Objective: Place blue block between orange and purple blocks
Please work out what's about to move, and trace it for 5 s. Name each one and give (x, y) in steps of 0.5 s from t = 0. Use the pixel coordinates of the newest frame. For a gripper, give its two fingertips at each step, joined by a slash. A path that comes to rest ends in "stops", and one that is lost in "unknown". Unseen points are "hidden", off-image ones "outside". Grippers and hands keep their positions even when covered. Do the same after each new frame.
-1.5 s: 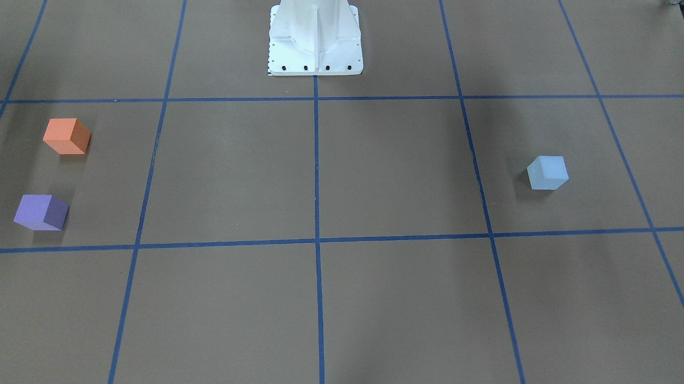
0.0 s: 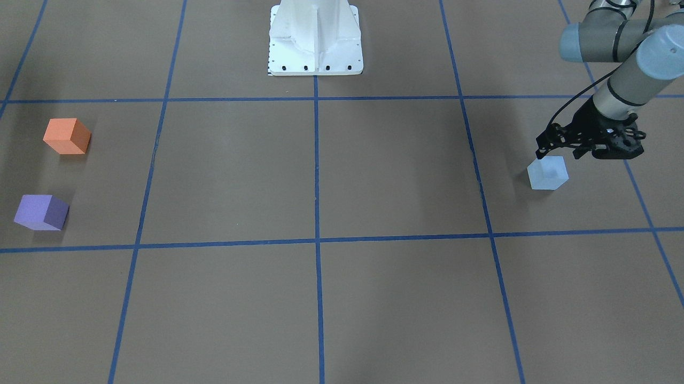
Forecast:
light blue block: (547, 173) (547, 173) (547, 173) (545, 171) (542, 169) (498, 173) (444, 179) (397, 184) (353, 189) (321, 193) (321, 194)
robot's left gripper: (573, 157)/(539, 156) (565, 162)/(531, 162) (563, 168)/(529, 168) (559, 174)/(528, 175) (552, 172)/(531, 172) (530, 170)/(506, 170) (440, 176)/(414, 179) (351, 182)/(327, 184) (335, 188)/(312, 190) stops

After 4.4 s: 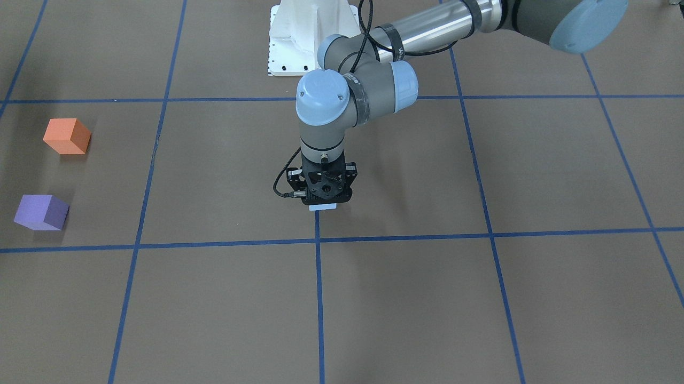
robot's left gripper: (333, 191)/(311, 192) (332, 193)/(311, 194) (337, 191)/(305, 193) (342, 194)/(301, 195) (398, 190)/(353, 189) (497, 176)/(452, 171) (550, 171)/(504, 165) (608, 169)/(561, 162) (636, 165)/(588, 156) stops
robot's right gripper: outside outside outside outside outside (86, 150)/(24, 158) (216, 146)/(162, 151) (292, 170)/(244, 173) (335, 188)/(291, 189) (340, 189)/(300, 191) (341, 191)/(303, 193)

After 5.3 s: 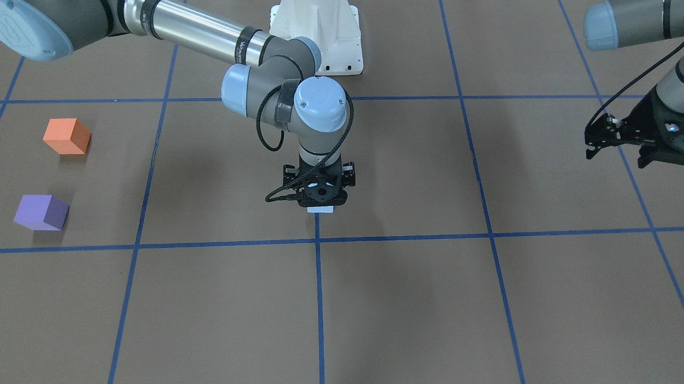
light blue block: (320, 195) (320, 195) (316, 195) (284, 189) (252, 182) (197, 175) (117, 164) (66, 157) (50, 158) (48, 166) (48, 172)
robot's right gripper: (342, 193)/(305, 196) (345, 196)/(307, 198) (339, 198)/(310, 200) (335, 198)/(311, 199) (280, 181)/(253, 182) (182, 174)/(153, 174) (120, 164)/(91, 164) (82, 158)/(55, 158) (67, 163)/(42, 163) (66, 172)/(41, 171) (63, 177)/(39, 176)

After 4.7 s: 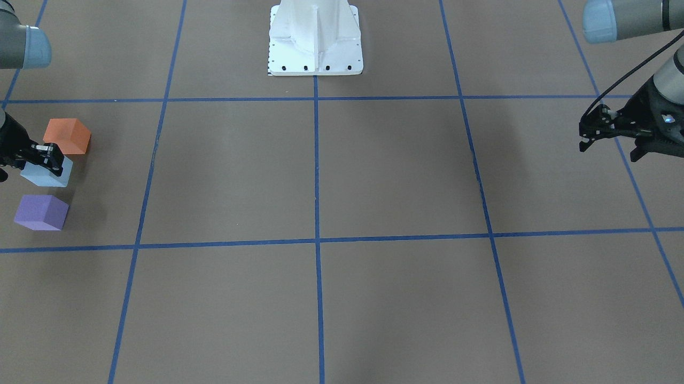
robot's left gripper: (630, 158)/(583, 148) (630, 158)/(583, 148) (631, 159)/(584, 149) (630, 159)/(583, 150) (630, 159)/(583, 150) (630, 159)/(583, 150) (635, 159)/(587, 149) outside/(639, 141) outside/(671, 128) outside/(680, 130) outside
robot's right gripper: (64, 174)/(39, 173) (64, 179)/(40, 178) (71, 178)/(47, 178) (73, 178)/(49, 177) (74, 178)/(43, 177) (79, 175)/(38, 174) (44, 165)/outside outside outside outside outside

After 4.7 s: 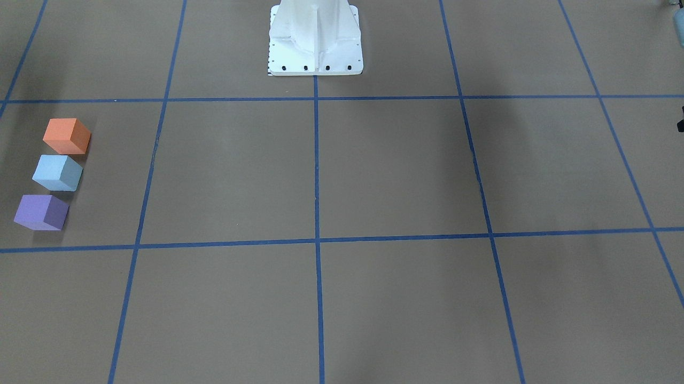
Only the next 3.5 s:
robot's left gripper: outside/(680, 129) outside stops

